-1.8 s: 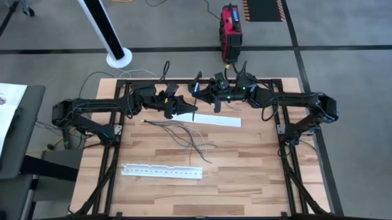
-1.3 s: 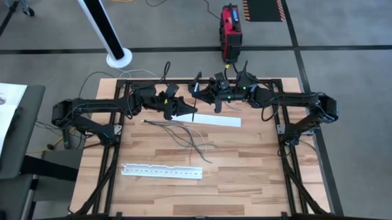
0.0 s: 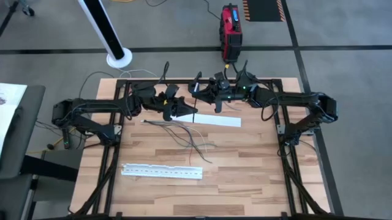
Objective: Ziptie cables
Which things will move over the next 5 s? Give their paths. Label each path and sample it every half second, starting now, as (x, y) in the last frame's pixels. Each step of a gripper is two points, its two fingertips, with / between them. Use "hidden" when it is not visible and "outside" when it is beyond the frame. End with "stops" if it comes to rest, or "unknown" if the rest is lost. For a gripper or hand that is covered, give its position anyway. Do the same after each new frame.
black zip tie: (195, 109) (195, 109) (195, 109) (195, 109) (195, 109) (196, 110) (196, 110) (195, 110) (195, 112) (195, 117) (194, 124)
left gripper: (198, 109)/(198, 111) (200, 111)/(199, 113) (200, 111)/(199, 113) (200, 110)/(199, 112) (200, 110)/(199, 112) (200, 111)/(199, 113) (200, 111)/(200, 113) (200, 111)/(200, 113) (200, 110)/(199, 112) (199, 112)/(198, 114) (198, 118)/(197, 119)
right gripper: (192, 94)/(192, 96) (191, 96)/(191, 98) (191, 96)/(191, 98) (191, 96)/(191, 98) (191, 96)/(191, 98) (192, 96)/(192, 97) (192, 96)/(192, 98) (191, 97)/(191, 99) (191, 101)/(191, 103) (191, 108)/(191, 110) (192, 116)/(192, 118)

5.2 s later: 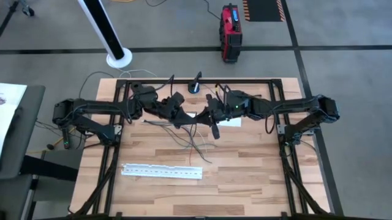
black zip tie: (194, 126) (194, 129) (196, 132) (195, 134) (196, 135) (197, 136) (197, 136) (197, 137) (197, 137) (198, 137) (200, 139)
left gripper: (197, 121)/(197, 123) (198, 123)/(197, 125) (202, 127)/(202, 129) (201, 130)/(201, 132) (202, 133)/(201, 135) (202, 132)/(201, 134) (203, 130)/(203, 132) (203, 130)/(203, 132) (203, 130)/(203, 132) (203, 128)/(203, 130) (202, 132)/(201, 134)
right gripper: (192, 119)/(192, 120) (193, 121)/(193, 123) (195, 125)/(195, 127) (195, 128)/(195, 130) (195, 129)/(195, 131) (195, 131)/(195, 132) (194, 133)/(194, 135) stops

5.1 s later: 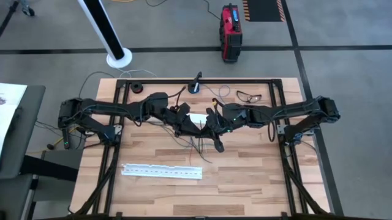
black zip tie: (200, 139) (201, 139) (201, 137) (200, 136) (200, 134) (200, 133) (201, 134) (201, 134) (201, 132) (200, 130) (193, 127)
left gripper: (202, 133)/(201, 135) (193, 118)/(193, 120) (195, 115)/(194, 117) (198, 116)/(198, 118) (200, 116)/(199, 118) (200, 115)/(200, 117) (205, 120)/(205, 122) (205, 120)/(204, 122) (205, 118)/(204, 120) (204, 116)/(203, 118) (197, 114)/(197, 116)
right gripper: (195, 135)/(195, 137) (195, 135)/(195, 136) (195, 133)/(195, 135) (194, 131)/(194, 133) (194, 130)/(194, 132) (194, 129)/(194, 131) (194, 130)/(195, 132) (195, 130)/(195, 132) (196, 125)/(196, 129) (200, 122)/(199, 129) (207, 122)/(206, 130)

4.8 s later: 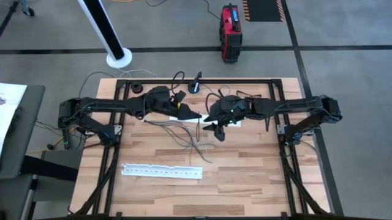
black zip tie: (198, 128) (186, 124) (168, 124) (162, 121) (156, 119) (152, 117) (152, 117) (151, 117) (150, 119) stops
bundle of thin cables: (183, 135) (183, 135) (183, 135) (183, 135) (183, 135) (183, 135) (183, 135) (185, 137) (196, 142) (203, 148) (208, 151)
left gripper: (202, 116)/(202, 117) (190, 112)/(190, 114) (167, 113)/(167, 115) (160, 110)/(160, 112) (152, 108)/(152, 110) (148, 106)/(148, 108) stops
right gripper: (203, 120)/(203, 129) (213, 125)/(211, 131) (197, 111)/(195, 117) (183, 115)/(181, 122) (169, 120)/(167, 127) (162, 123)/(160, 129) (164, 124)/(164, 127) (169, 124)/(169, 126) (177, 126)/(177, 128) (183, 129)/(181, 135) (190, 130)/(187, 137)

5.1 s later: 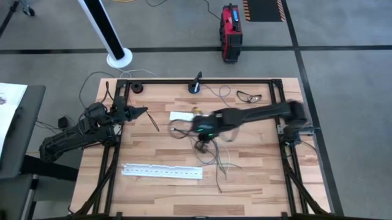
black zip tie: (153, 120) (153, 117) (153, 117) (153, 117) (154, 119) (157, 122) (160, 125) (166, 128) (171, 132) (174, 132) (176, 133)
left gripper: (148, 108)/(148, 109) (148, 105)/(148, 106) (148, 105)/(148, 106) (148, 105)/(148, 107) (150, 107)/(150, 109) (154, 111)/(154, 113) (158, 115)/(158, 117) (164, 116)/(164, 118) (171, 119)/(171, 121) (174, 120)/(174, 122) (176, 121)/(176, 123)
right gripper: (192, 129)/(189, 137) (205, 128)/(203, 134) (183, 118)/(181, 125) (178, 124)/(176, 130) (177, 127)/(175, 133) (181, 128)/(180, 132) (185, 129)/(185, 132) (184, 131)/(184, 132) (183, 134)/(182, 136) stops

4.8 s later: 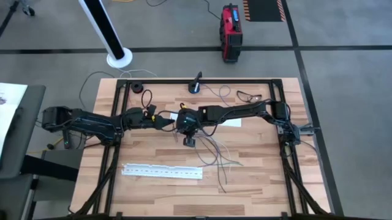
left gripper: (175, 120)/(175, 122) (178, 122)/(178, 124) (181, 124)/(181, 126) (182, 124)/(182, 125) (181, 125)/(180, 127) (177, 125)/(176, 127) (173, 125)/(173, 126) stops

